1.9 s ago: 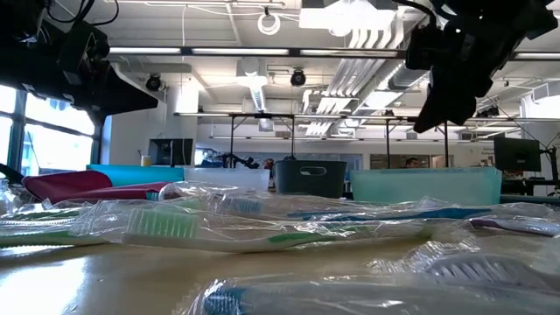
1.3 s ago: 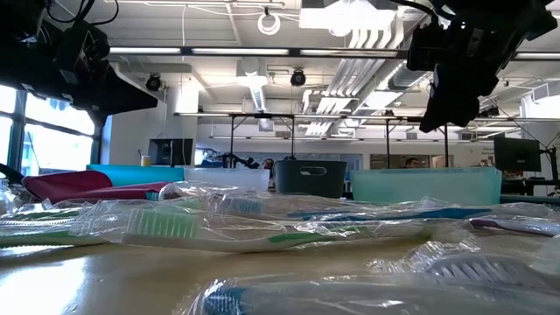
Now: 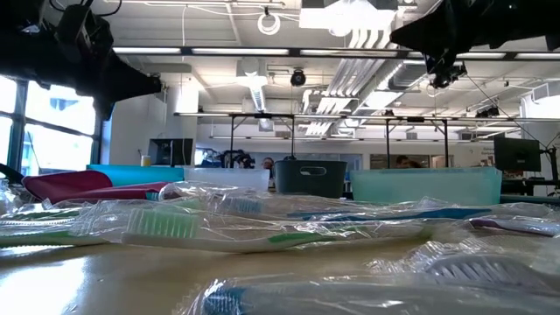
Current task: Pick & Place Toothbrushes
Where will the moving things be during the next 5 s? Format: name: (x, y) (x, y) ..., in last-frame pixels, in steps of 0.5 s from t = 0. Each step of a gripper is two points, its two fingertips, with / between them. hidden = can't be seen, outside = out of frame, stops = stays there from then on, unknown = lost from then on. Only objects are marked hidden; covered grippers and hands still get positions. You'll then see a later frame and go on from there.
robot's left gripper: (162, 86)/(162, 86) (185, 84)/(185, 84) (202, 78)/(202, 78) (202, 78)/(202, 78) (202, 79)/(202, 77) (200, 82)/(202, 76) (200, 85)/(203, 77) (203, 115)/(206, 110) (211, 145)/(216, 143) (209, 161)/(214, 162) (206, 175)/(211, 176)
robot's right gripper: (390, 37)/(390, 37) (388, 45)/(388, 45) (388, 48)/(388, 48) (388, 51)/(388, 52) stops

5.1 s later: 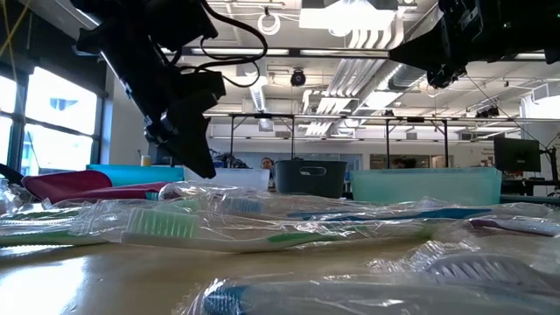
purple toothbrush in clear wrapper: (131, 205) (131, 205) (131, 205) (132, 203) (141, 198) (158, 190) (180, 154) (204, 121) (201, 118) (192, 119) (203, 122)
robot's left gripper: (205, 175)/(211, 176) (202, 182)/(207, 183) (208, 200)/(214, 201) (213, 199)/(218, 200) (215, 201)/(215, 201) (227, 193)/(227, 193) (249, 148)/(249, 148) (265, 112)/(265, 112) (258, 116)/(258, 116) (249, 119)/(249, 119) (248, 122)/(248, 122)

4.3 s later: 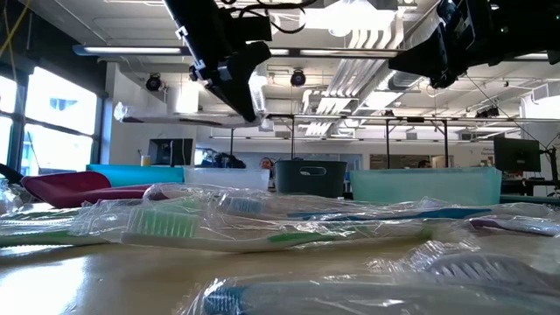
purple toothbrush in clear wrapper: (188, 118) (199, 121) (210, 124) (220, 126) (229, 128) (239, 130) (239, 140) (234, 156) (231, 165) hidden hidden
robot's left gripper: (249, 119)/(249, 119) (249, 120)/(249, 120) (248, 126)/(248, 126) (266, 116)/(266, 116) (276, 101)/(276, 101) (265, 102)/(265, 102) (270, 139)/(270, 139) (260, 153)/(260, 153) (257, 155)/(259, 156) (257, 151)/(260, 151) (255, 131)/(255, 131)

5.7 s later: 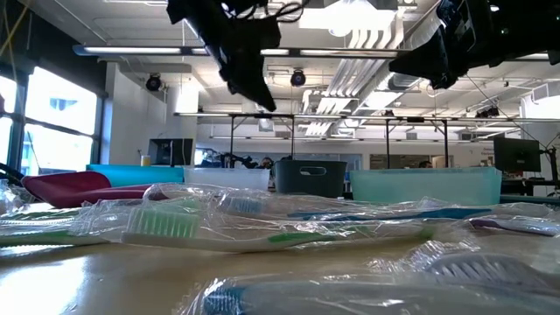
robot's left gripper: (273, 109)/(273, 109) (290, 94)/(290, 94) (287, 91)/(287, 91) (243, 98)/(243, 98) (226, 103)/(226, 103) (227, 102)/(227, 102) (227, 103)/(227, 103) (218, 110)/(221, 109) stops

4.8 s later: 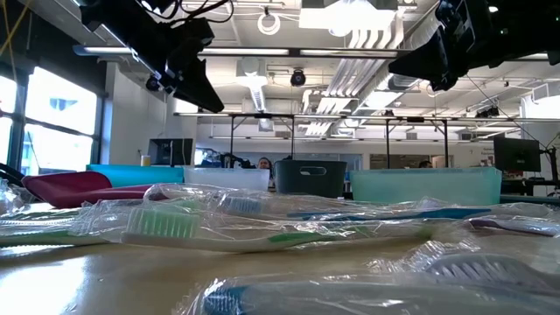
robot's left gripper: (218, 110)/(222, 109) (218, 110)/(222, 109) (203, 135)/(209, 135) (201, 175)/(205, 178) (196, 193)/(201, 197) (193, 201)/(198, 205) (193, 202)/(197, 206) (192, 203)/(197, 206) (195, 204)/(195, 205) (202, 201)/(202, 201) (202, 184)/(202, 184)

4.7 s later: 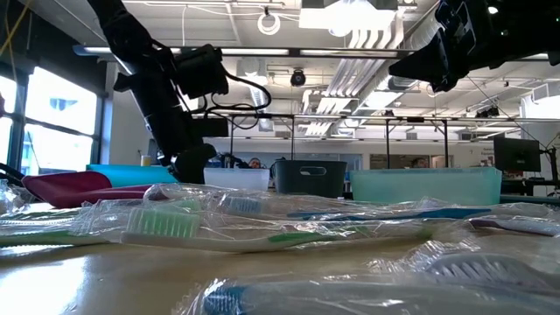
purple toothbrush in clear wrapper: hidden (221, 162) (251, 108) (262, 101) (274, 94) (288, 113) (300, 131) (299, 141) (301, 142) hidden hidden
green toothbrush in clear wrapper: hidden (221, 162) (251, 108) (262, 101) (274, 94) (288, 113) (300, 131) (299, 141) (301, 142) hidden hidden
robot's left gripper: (202, 200)/(202, 200) (207, 164)/(207, 164) (240, 112)/(240, 112) (254, 98)/(254, 98) (269, 102)/(269, 102) (289, 113)/(289, 113) (293, 143)/(293, 143) (294, 148)/(294, 148) (295, 150)/(298, 148) (292, 151)/(300, 147) (298, 150)/(304, 146)

